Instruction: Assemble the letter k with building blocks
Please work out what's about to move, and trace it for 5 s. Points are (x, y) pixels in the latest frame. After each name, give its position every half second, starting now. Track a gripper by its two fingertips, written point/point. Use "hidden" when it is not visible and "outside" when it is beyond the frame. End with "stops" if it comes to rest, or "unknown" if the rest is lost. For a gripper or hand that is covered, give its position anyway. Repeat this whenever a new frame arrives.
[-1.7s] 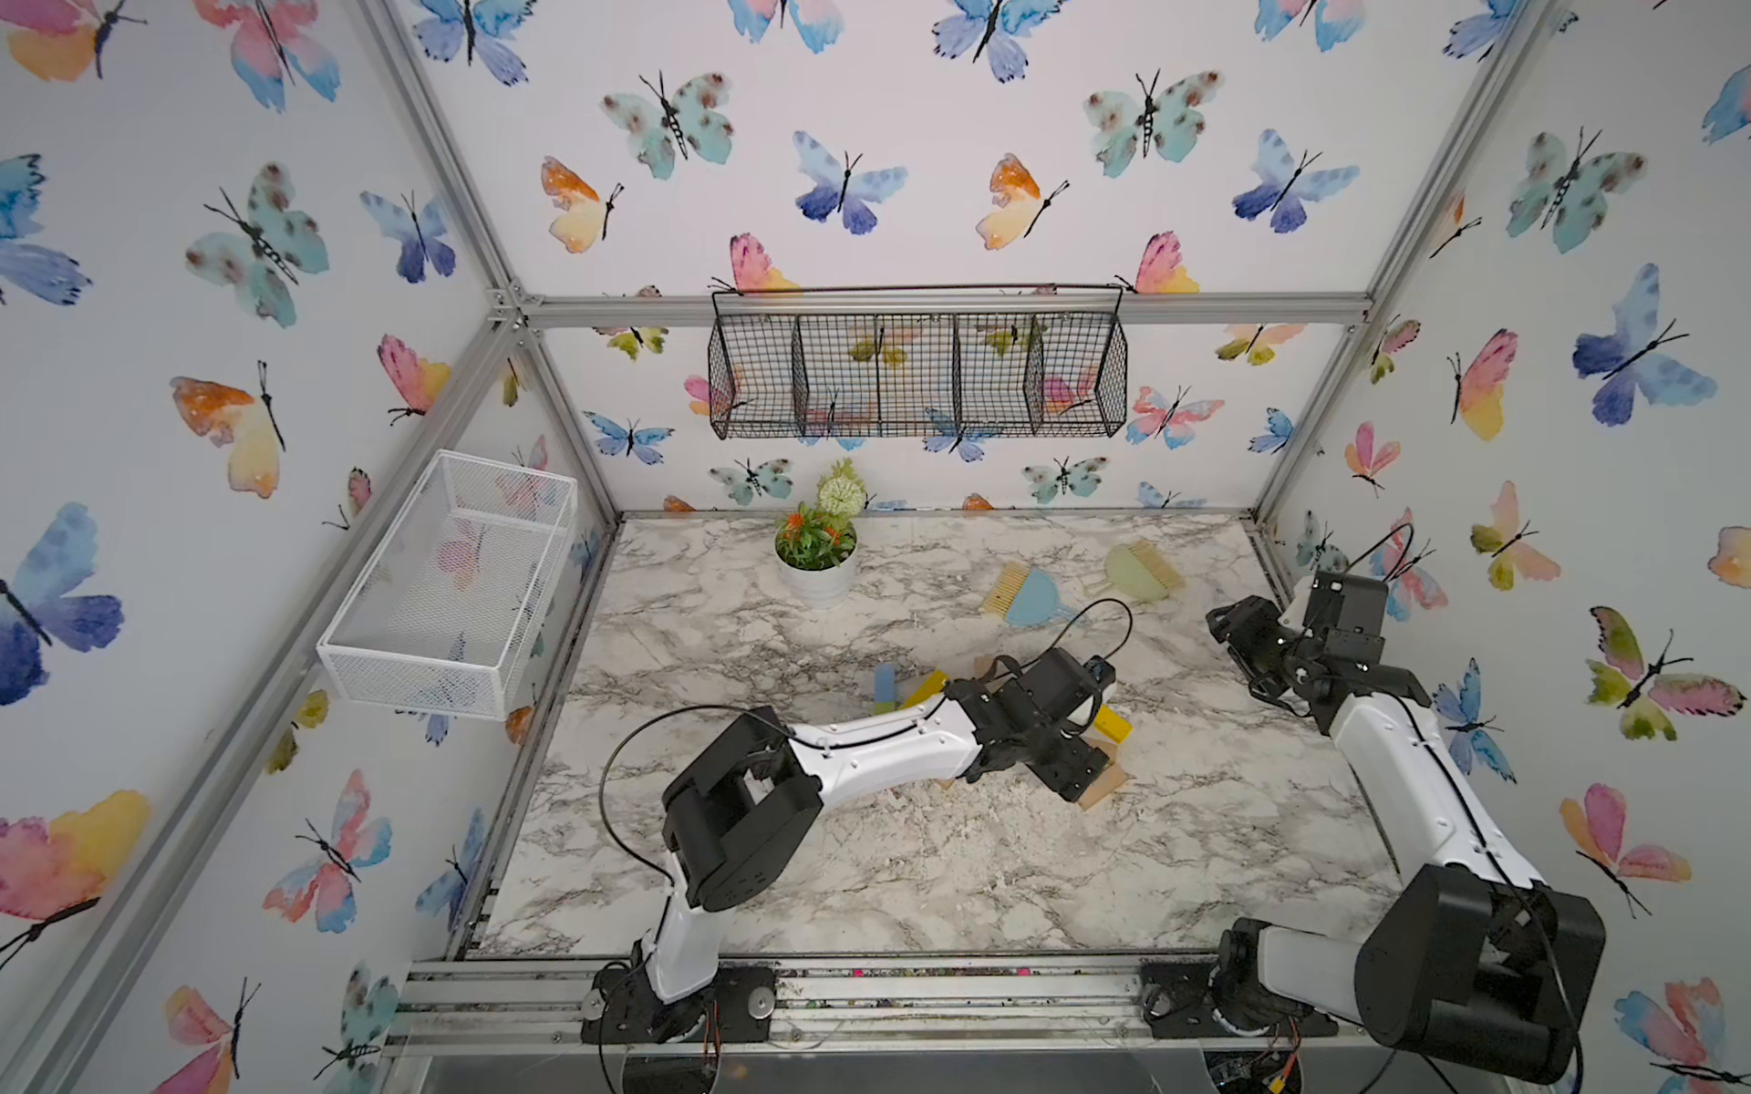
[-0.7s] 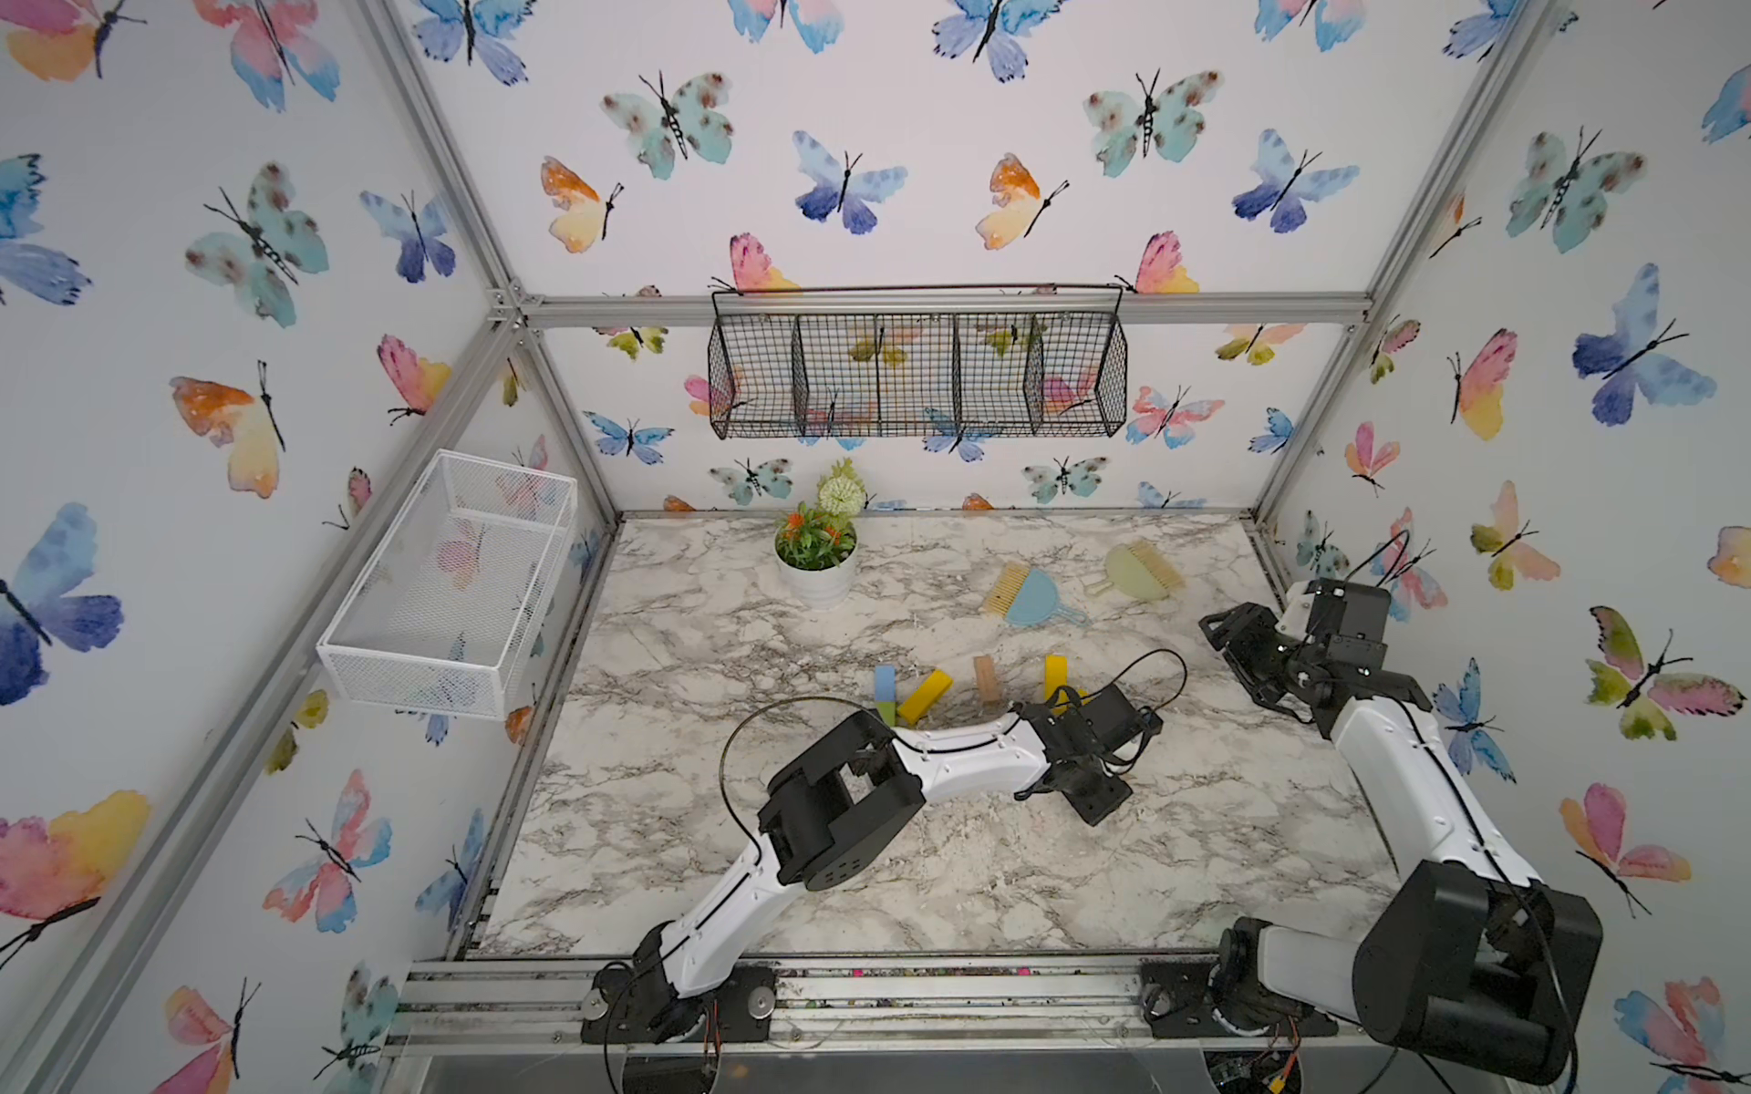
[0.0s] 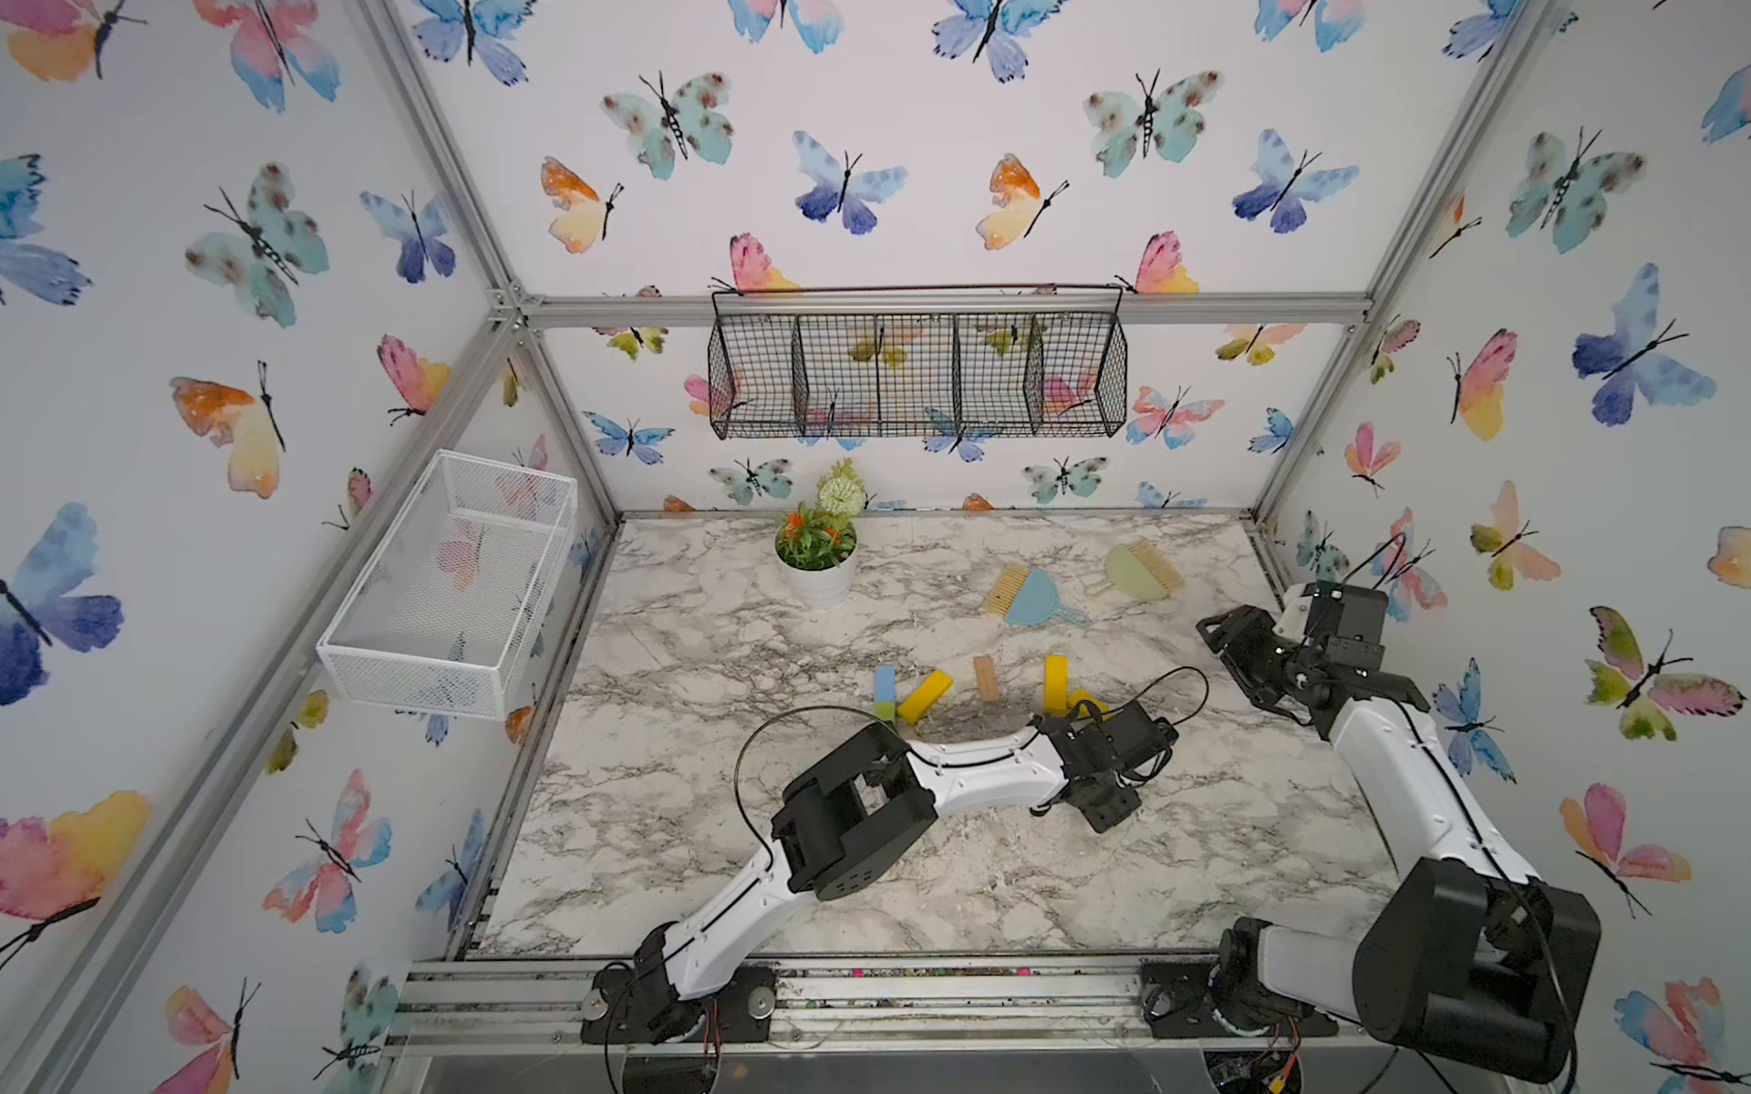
robot's left gripper: (1100, 781)/(1116, 802) (1080, 772)/(1093, 787) (989, 685)/(1006, 687) (992, 724)/(1009, 722) stops

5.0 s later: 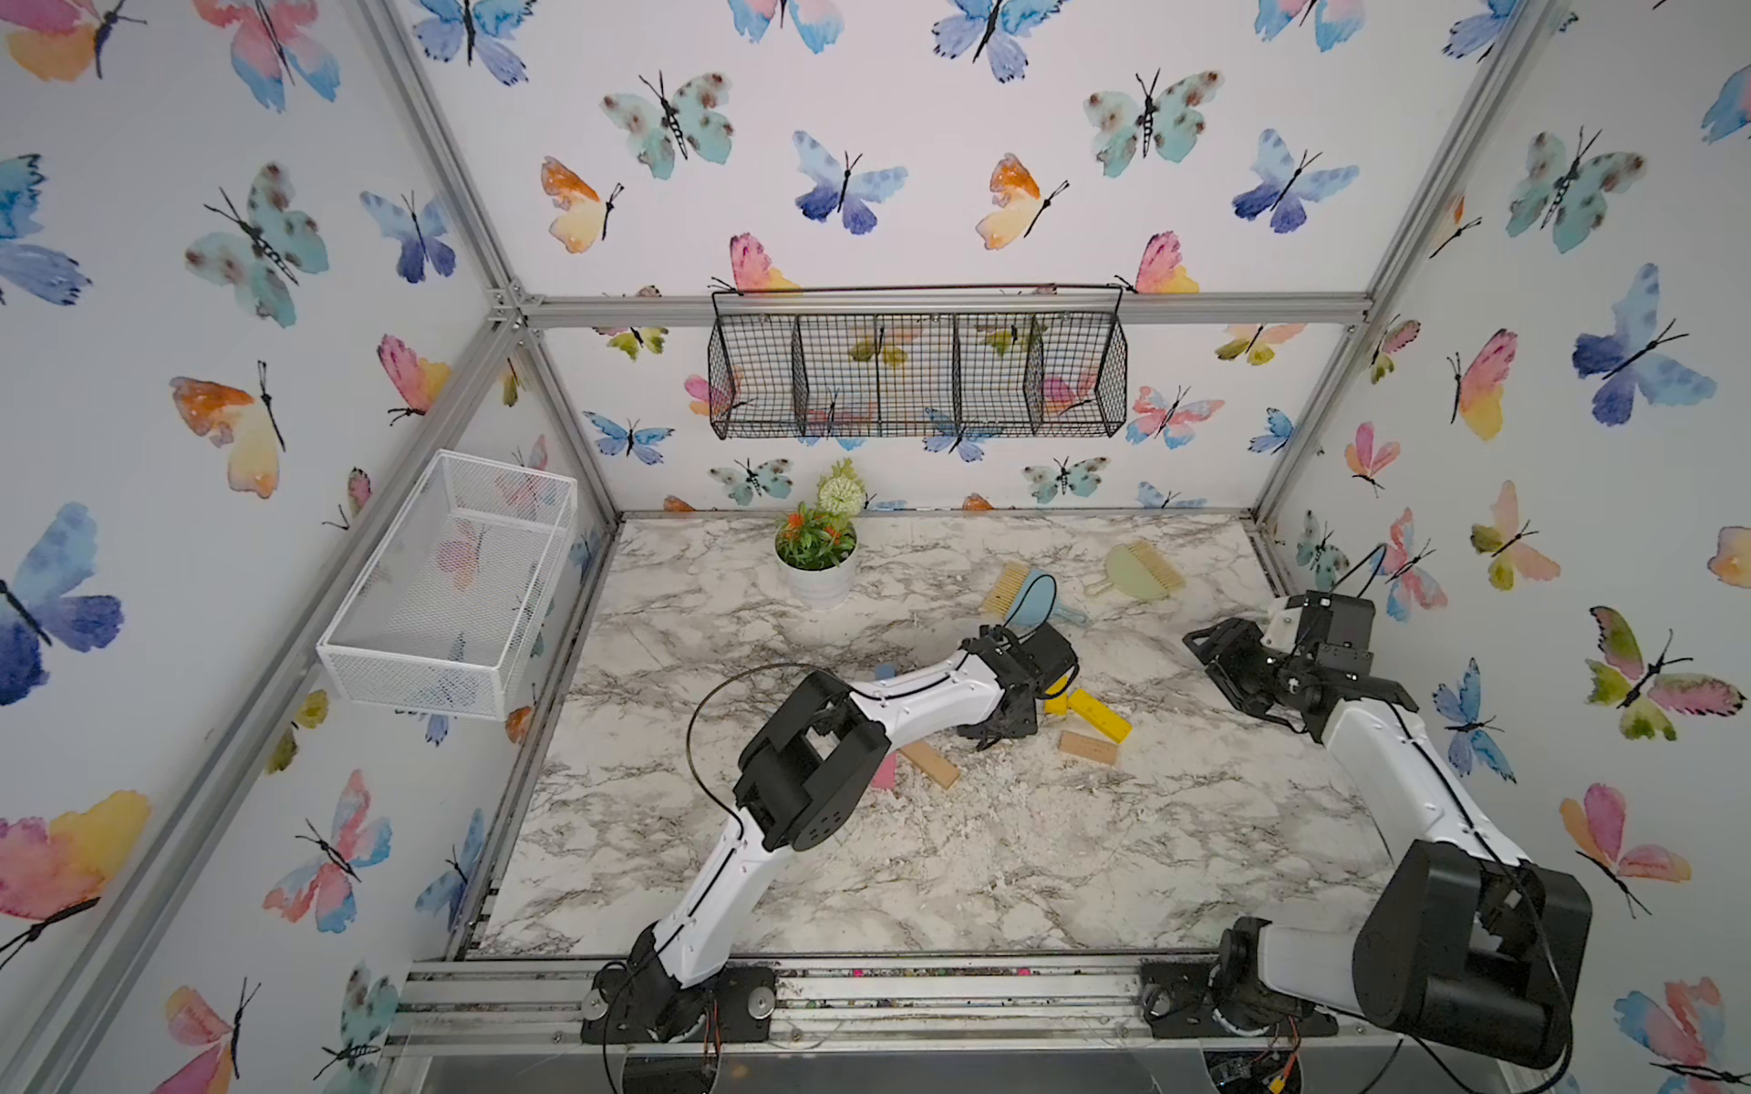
plain wooden block: (1086, 747) (1086, 747) (1086, 747) (1086, 747) (1086, 747) (1088, 750) (1087, 763) (1077, 766) (1036, 774) (996, 782) (1000, 784)
robot's left gripper: (979, 722)/(1004, 721) (971, 710)/(1018, 709) (865, 596)/(913, 581) (781, 636)/(824, 617) stops
robot's right gripper: (1191, 635)/(1210, 663) (1189, 640)/(1209, 665) (1080, 672)/(1110, 679) (1064, 732)/(1099, 730) (1057, 736)/(1090, 729) (1057, 742)/(1090, 733) (1065, 757)/(1094, 750) (1065, 760)/(1080, 758) (1018, 745)/(1034, 746) (983, 776)/(999, 776) (989, 778)/(1005, 779)

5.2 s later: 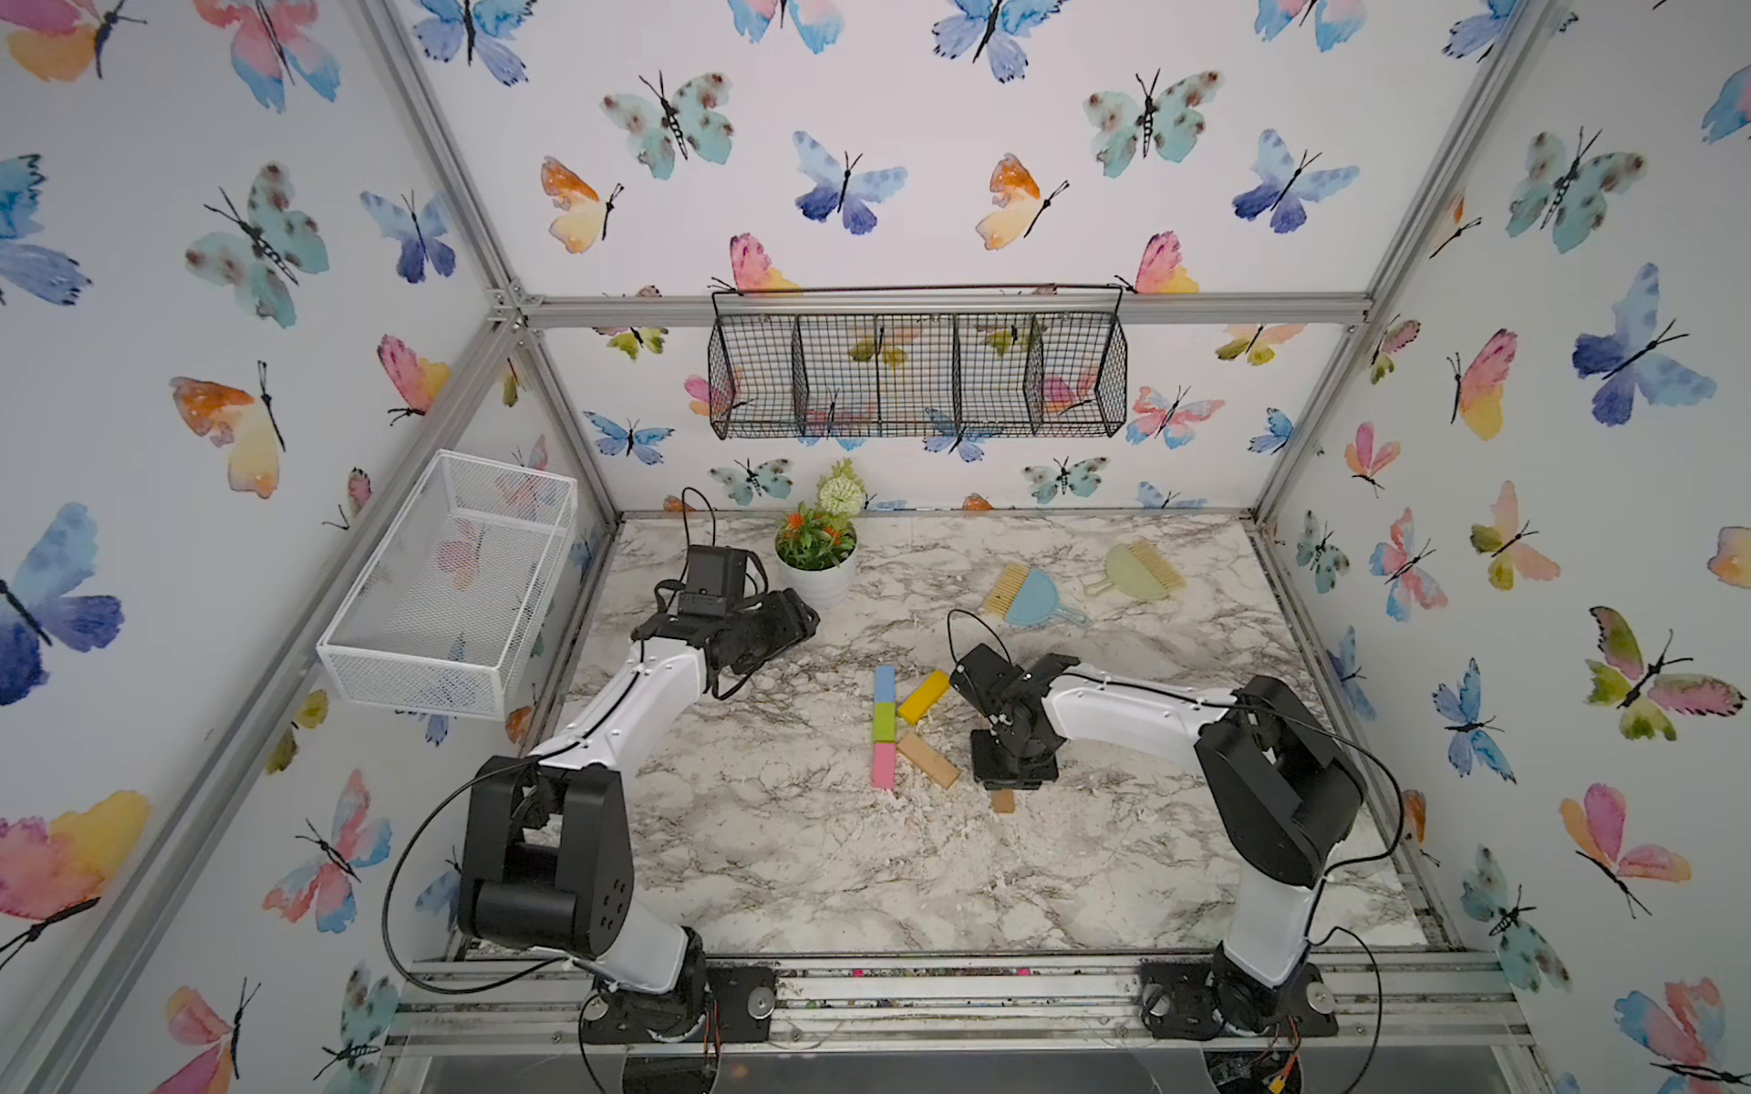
robot's right gripper: (990, 779)/(1006, 780) (990, 778)/(1006, 779) (989, 778)/(1006, 778) (989, 777)/(1005, 777) (985, 773)/(1002, 773) (982, 767)/(999, 768) (981, 767)/(997, 767) (982, 766)/(998, 766) (984, 762)/(1000, 763) (974, 760)/(1005, 761) (981, 739)/(1014, 740)

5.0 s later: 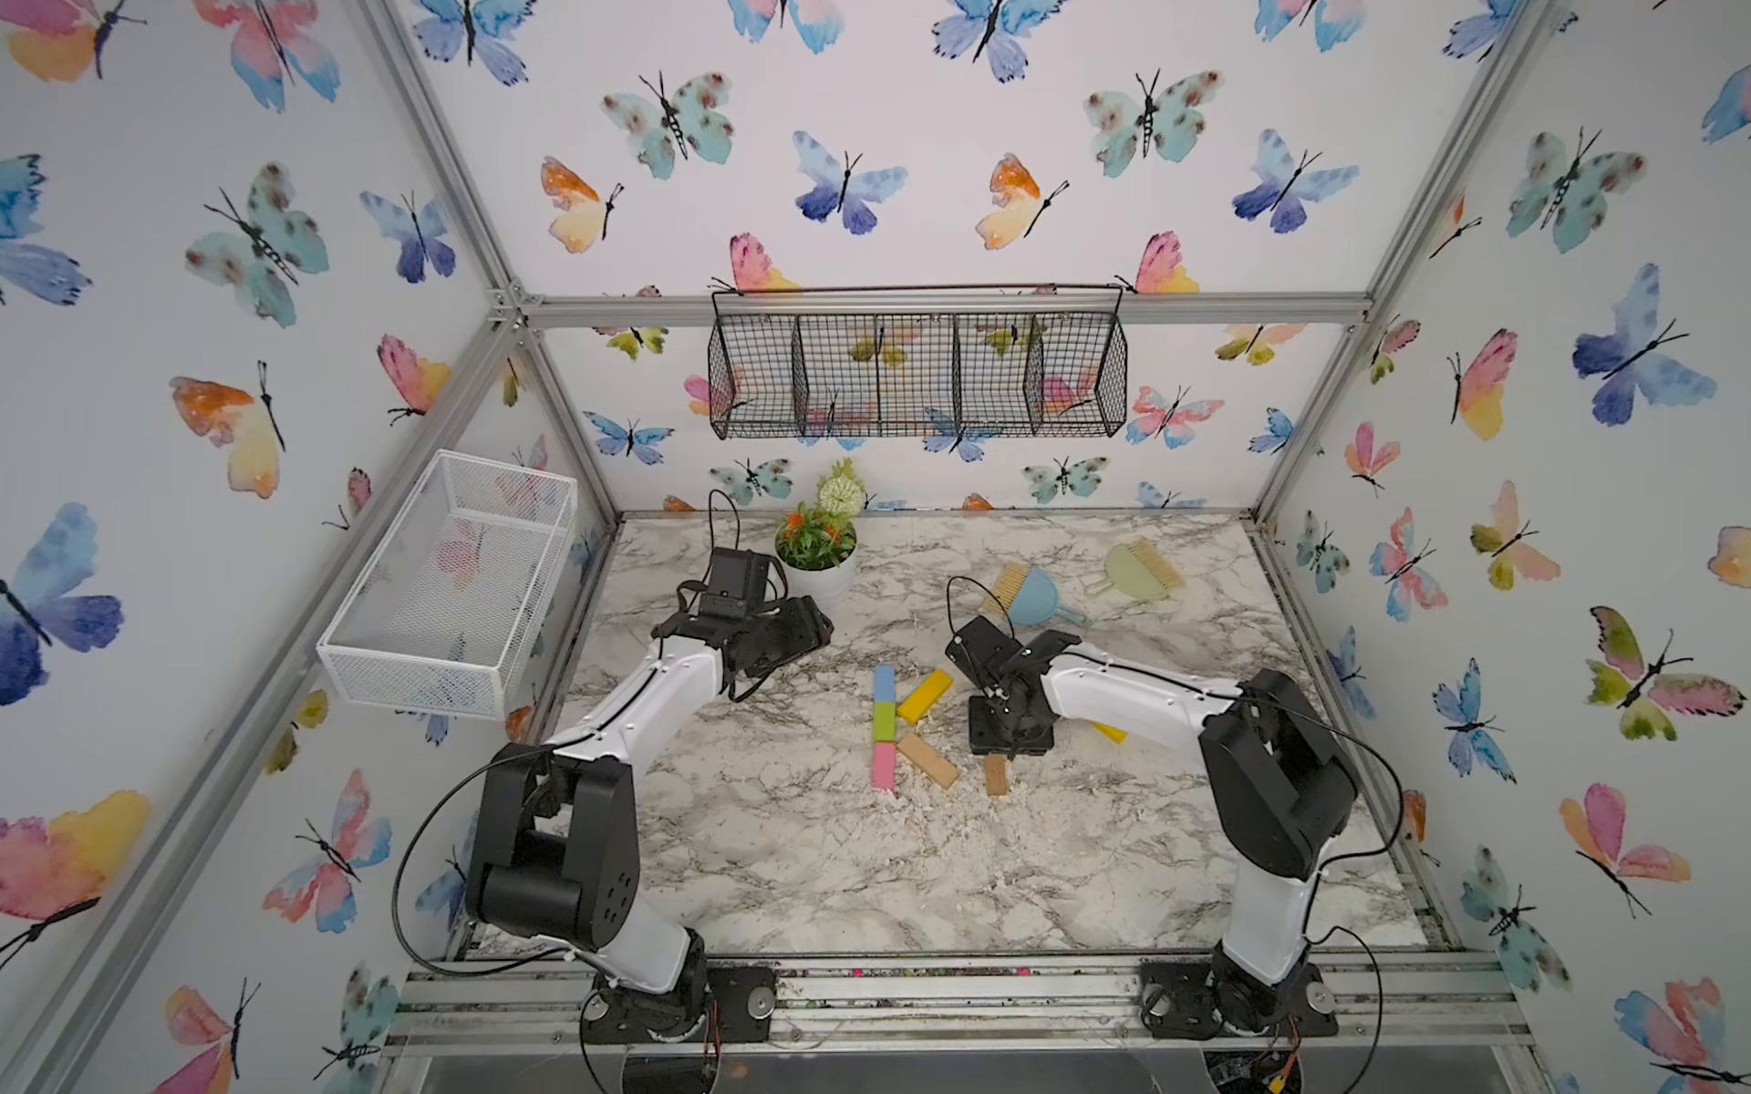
robot's left gripper: (793, 646)/(831, 626) (916, 615)/(969, 615) (1029, 664)/(1073, 683) (1029, 663)/(1071, 683) (1029, 673)/(1063, 689) (1036, 677)/(1052, 686) (1019, 678)/(1035, 688) (1013, 677)/(1029, 687) (1010, 677)/(1030, 688) (1006, 676)/(1032, 691) (1014, 652)/(1050, 673)
robot's right gripper: (981, 739)/(1014, 741) (1109, 617)/(1145, 633) (1160, 663)/(1196, 683) (1151, 667)/(1186, 687) (1146, 673)/(1181, 692) (1144, 674)/(1178, 694) stops

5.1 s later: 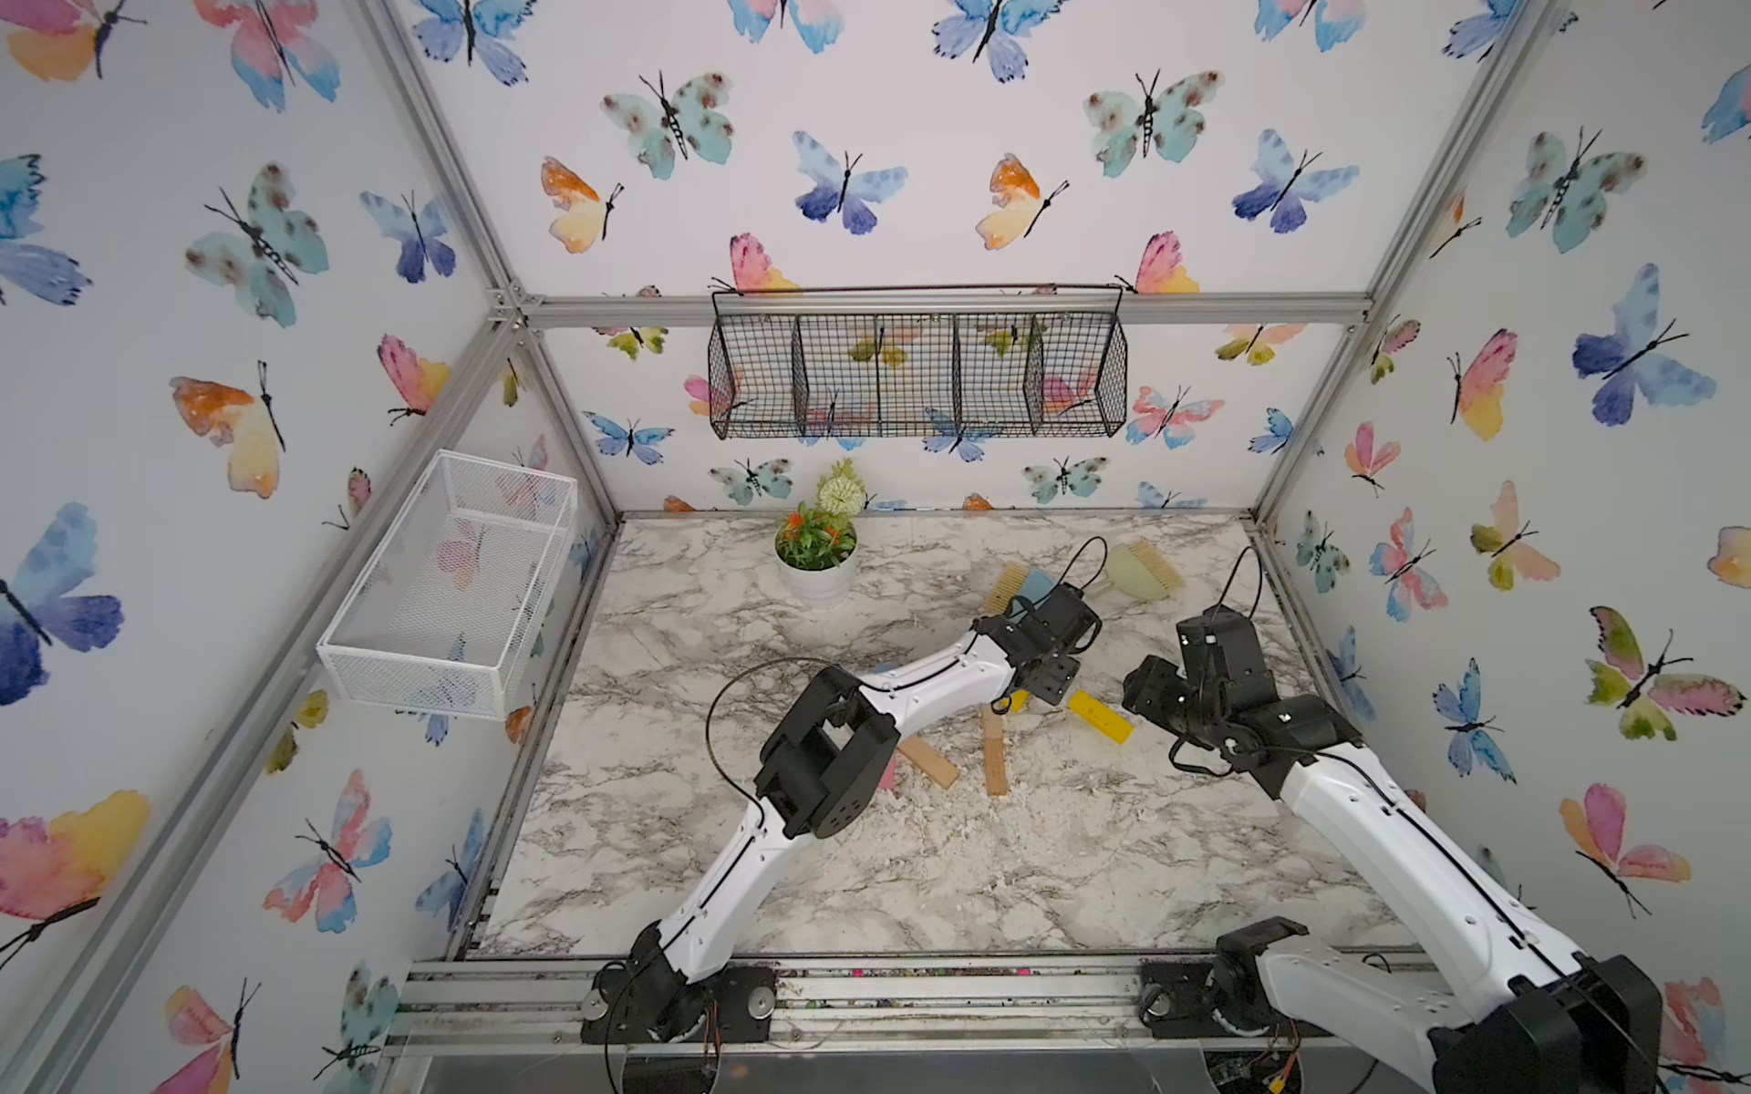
yellow block: (1100, 717) (1100, 717) (1100, 717) (1103, 717) (1103, 719) (1105, 722) (1060, 715) (1054, 723) (1042, 749) stops
robot's left gripper: (1012, 648)/(1054, 672) (900, 570)/(964, 567) (829, 586)/(897, 582) (821, 597)/(889, 592) stops
robot's right gripper: (1131, 678)/(1165, 697) (1100, 689)/(1139, 697) (1087, 717)/(1128, 717) (1084, 720)/(1119, 719) (1087, 724)/(1110, 723) (1090, 727)/(1109, 726) (1052, 735)/(1069, 726) (1053, 746)/(1067, 733) (1043, 767)/(1056, 754) stops

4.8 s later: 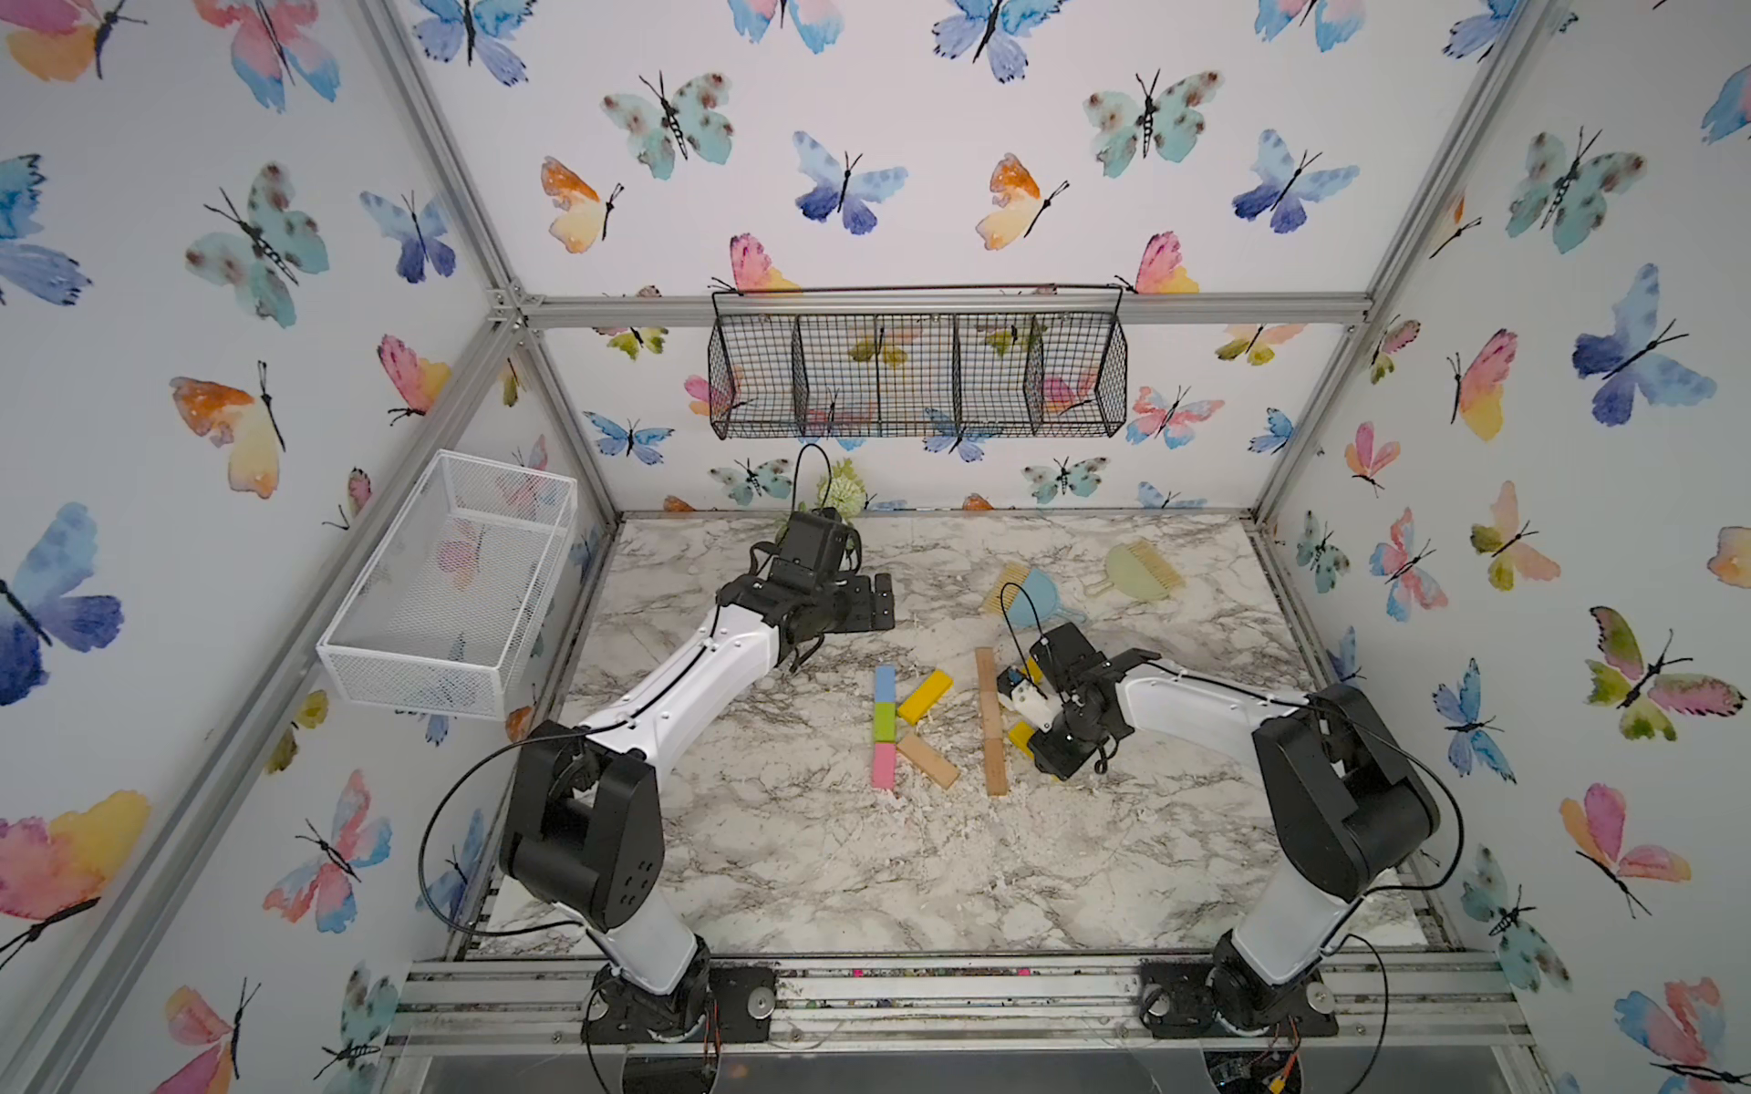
robot's left gripper: (822, 604)/(889, 600) (822, 604)/(889, 600) (822, 604)/(889, 600) (822, 604)/(889, 600) (822, 604)/(889, 600) (822, 605)/(889, 600) (786, 600)/(852, 587) (644, 630)/(703, 589) (648, 651)/(712, 617) (662, 648)/(733, 624) (623, 695)/(692, 667)
robot's right gripper: (1039, 762)/(1052, 749) (1034, 756)/(1048, 744) (1034, 755)/(1048, 743) (1031, 752)/(1045, 740) (1025, 754)/(1047, 737) (1015, 721)/(1052, 695) (1092, 613)/(1163, 599) (1175, 621)/(1242, 636) (1186, 630)/(1250, 653) (1189, 643)/(1253, 668) (1178, 654)/(1242, 671)

